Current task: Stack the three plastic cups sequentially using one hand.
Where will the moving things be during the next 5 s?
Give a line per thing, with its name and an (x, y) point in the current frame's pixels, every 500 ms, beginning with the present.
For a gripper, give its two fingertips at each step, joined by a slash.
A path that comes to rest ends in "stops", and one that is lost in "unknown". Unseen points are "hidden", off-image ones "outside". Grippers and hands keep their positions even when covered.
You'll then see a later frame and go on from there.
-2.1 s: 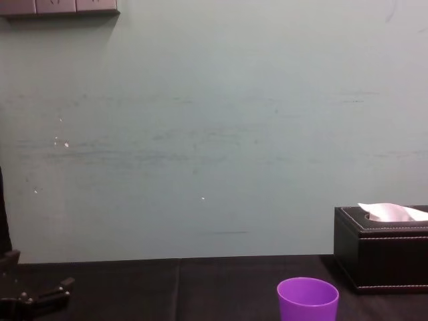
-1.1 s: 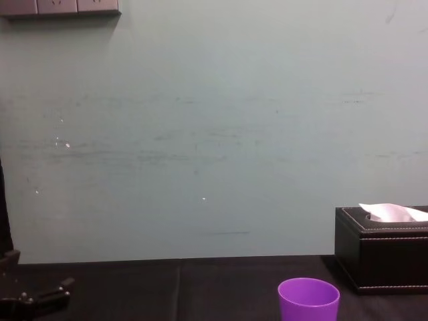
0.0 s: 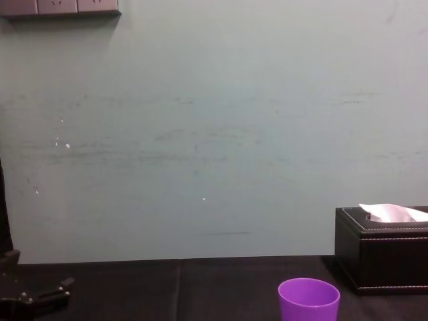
blue plastic cup: hidden hidden hidden hidden hidden hidden hidden hidden (393, 308) (376, 285) (351, 262)
right gripper: outside outside outside outside outside outside outside outside outside (331, 277)/(361, 255) (318, 267)/(349, 246)

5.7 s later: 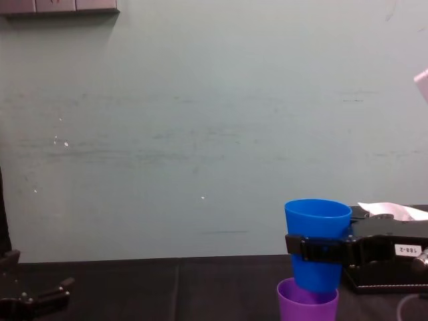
blue plastic cup: (318, 244) (312, 253) (307, 261) (308, 286) (308, 302) stops
right gripper: (288, 243)/(320, 227) (283, 254)/(315, 236) (278, 264)/(310, 245) (277, 265)/(313, 242) (284, 259)/(324, 234) (298, 249)/(336, 224) outside outside outside outside outside

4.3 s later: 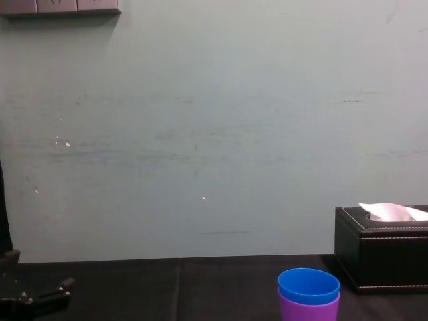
yellow plastic cup: hidden hidden hidden hidden hidden hidden (267, 298) (283, 252) (304, 209) (311, 230) (311, 242)
right gripper: outside outside outside outside outside outside (234, 320)/(272, 302) (251, 267)/(287, 250) (275, 215)/(307, 200) (283, 236)/(315, 219) (283, 248)/(314, 230)

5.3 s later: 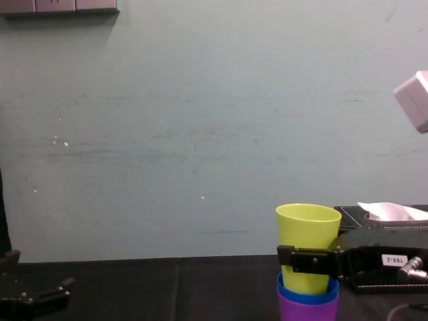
yellow plastic cup: (308, 248) (307, 252) (308, 294) stops
right gripper: (280, 255)/(311, 235) (279, 259)/(310, 240) (277, 259)/(319, 235) (296, 250)/(338, 228) (353, 268)/(388, 244) (399, 284)/(427, 260) (399, 296)/(427, 270) (400, 307)/(427, 280) (400, 314)/(427, 286) stops

